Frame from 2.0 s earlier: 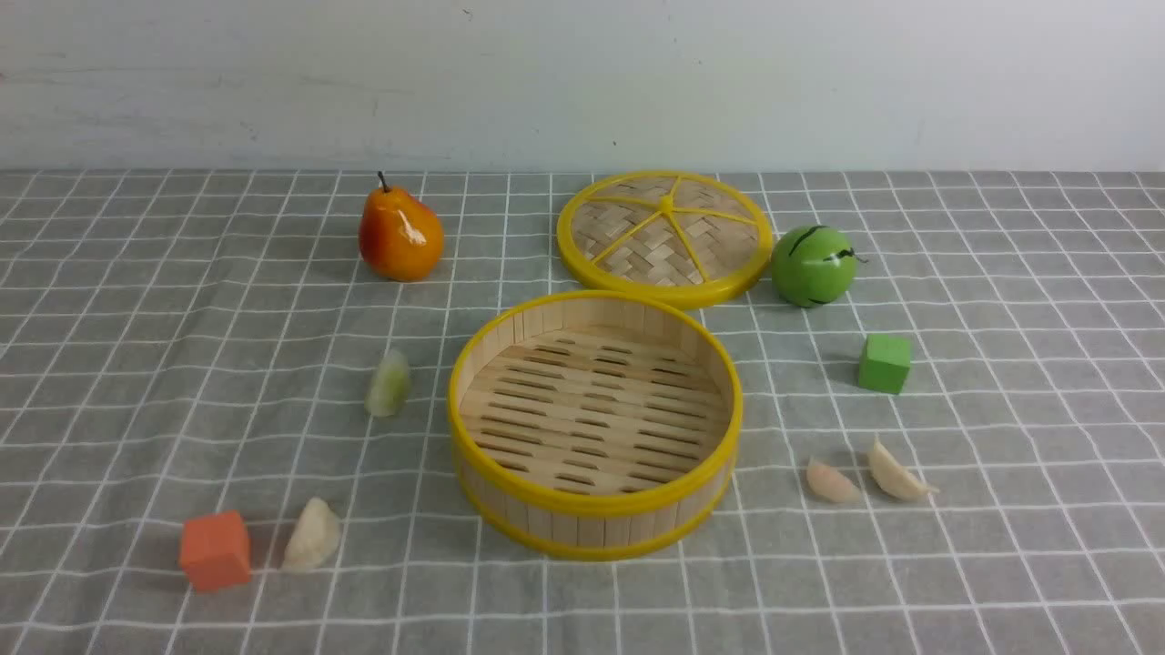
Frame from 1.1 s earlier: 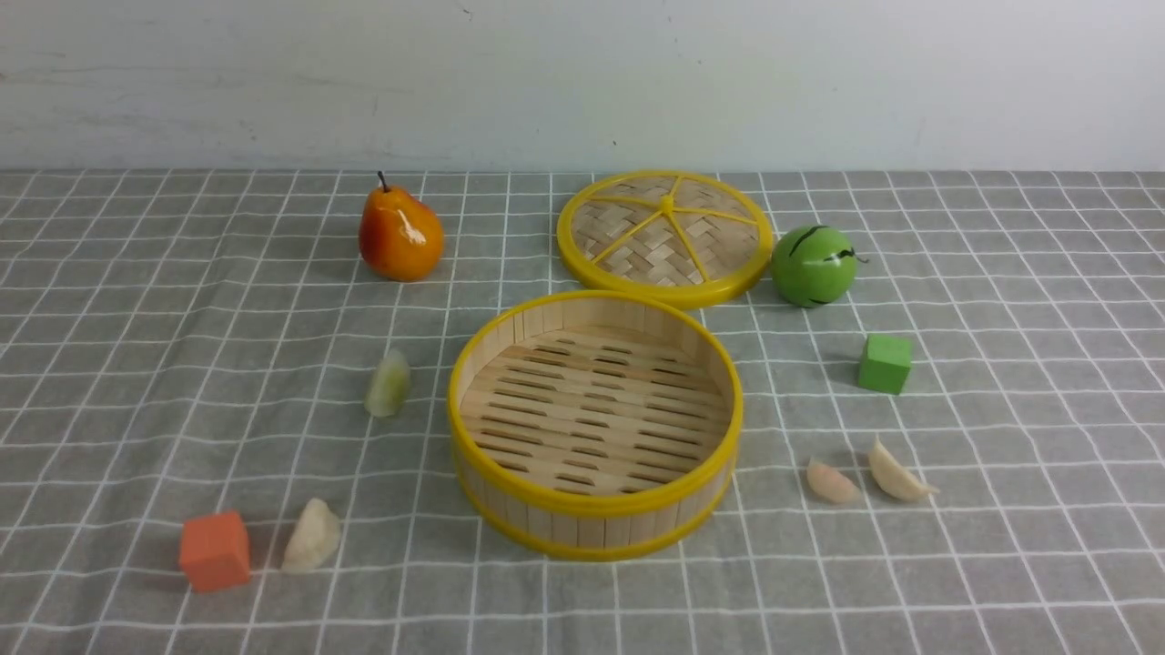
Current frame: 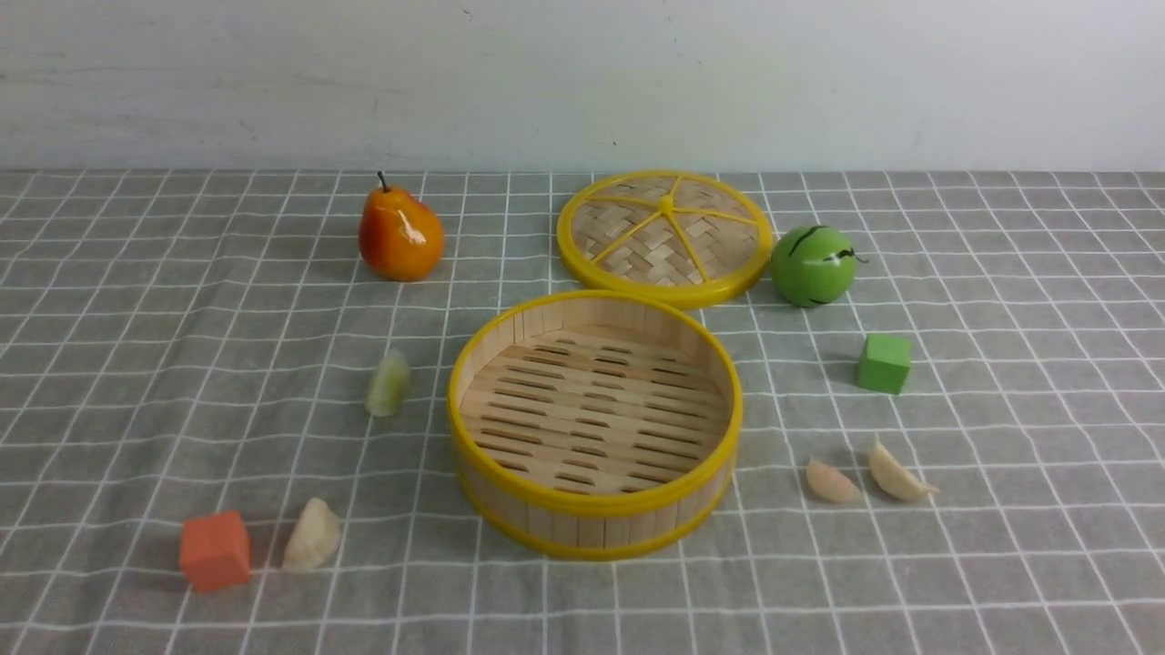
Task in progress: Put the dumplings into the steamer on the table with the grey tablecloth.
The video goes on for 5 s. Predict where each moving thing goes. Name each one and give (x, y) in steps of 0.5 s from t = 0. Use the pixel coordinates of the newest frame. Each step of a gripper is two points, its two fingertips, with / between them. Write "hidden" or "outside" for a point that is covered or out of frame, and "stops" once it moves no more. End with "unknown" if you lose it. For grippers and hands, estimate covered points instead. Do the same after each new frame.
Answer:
pale green dumpling: (388, 384) (388, 384) (388, 384) (388, 384) hidden (543, 365) (539, 368) (539, 368) (539, 368) (539, 368) hidden
white dumpling: (311, 537) (311, 537) (311, 537) (311, 537) (311, 537) (311, 537) (310, 536) (305, 536) (309, 539) (331, 526) (473, 432)
robot's left gripper: outside (232, 379)/(232, 379) (337, 363)/(402, 376) (380, 384)/(410, 389) (509, 309)/(541, 314) (489, 310)/(563, 321) (326, 505)/(386, 518) (286, 501)/(341, 503) (290, 514)/(351, 514) (308, 536)/(337, 537) (490, 377)/(520, 380)
robot's right gripper: outside (1087, 528)/(1090, 528) (1020, 547)/(1024, 546) (1009, 526)/(1014, 525) (1001, 496)/(1007, 494) (1002, 495)/(1010, 492) (1001, 505)/(1010, 502) (1002, 514)/(1012, 511) stops

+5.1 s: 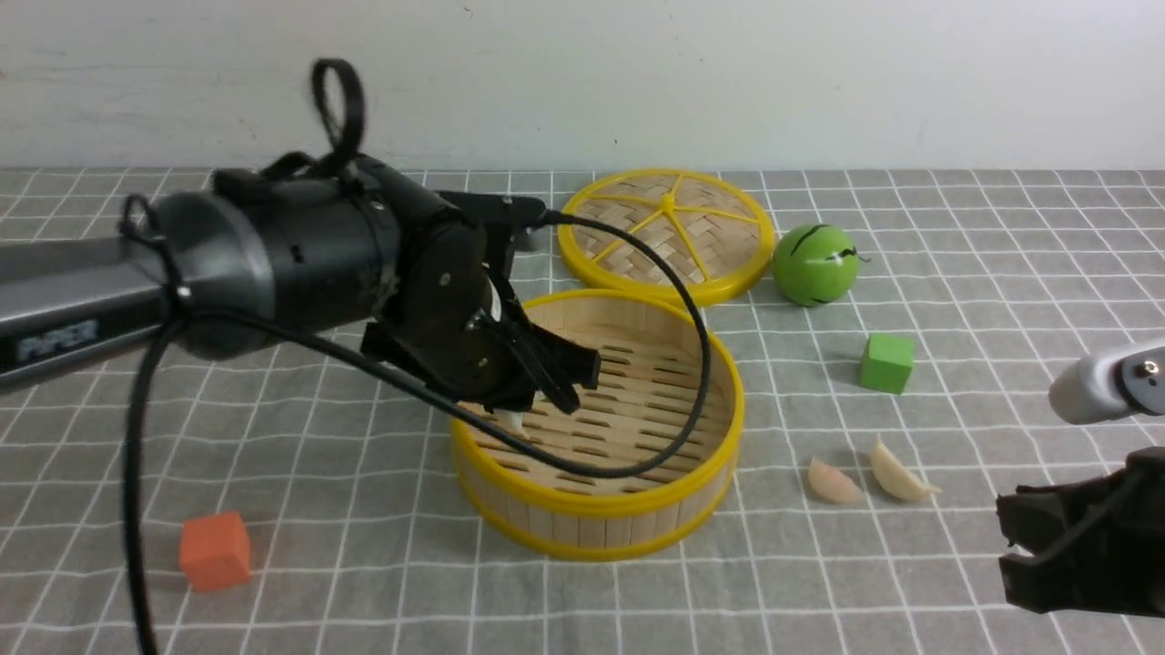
white dumpling: (508, 409) (522, 437) stops
white dumpling: (899, 473) (899, 473) (902, 481) (900, 466) (720, 402) (622, 373) (611, 375) stops
pink dumpling: (832, 482) (832, 482) (832, 482) (832, 482) (832, 482) (832, 482) (811, 460) (760, 405) (713, 366) (683, 394) (653, 422)
robot's left gripper: (501, 392)/(530, 396) (487, 401)/(554, 414) (263, 259)/(336, 267) outside outside outside outside outside outside outside outside
robot's right gripper: (1000, 514)/(1017, 509) (981, 484)/(1009, 476) (869, 467)/(917, 454) (858, 468)/(887, 457) (632, 323)/(655, 313) (587, 377)/(640, 356) (803, 454)/(857, 418) (807, 493)/(826, 478) (636, 366)/(657, 354) (597, 335)/(648, 309) (896, 284)/(896, 284)

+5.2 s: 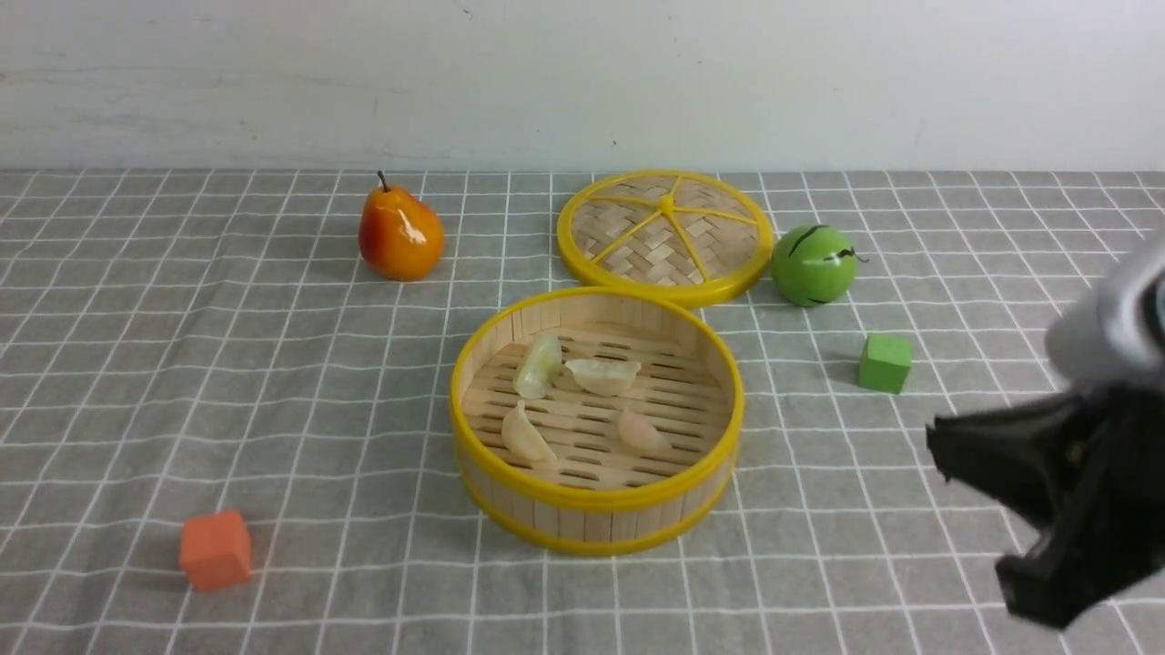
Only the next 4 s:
robot's right gripper: (934, 439)/(934, 439) outside outside outside stops

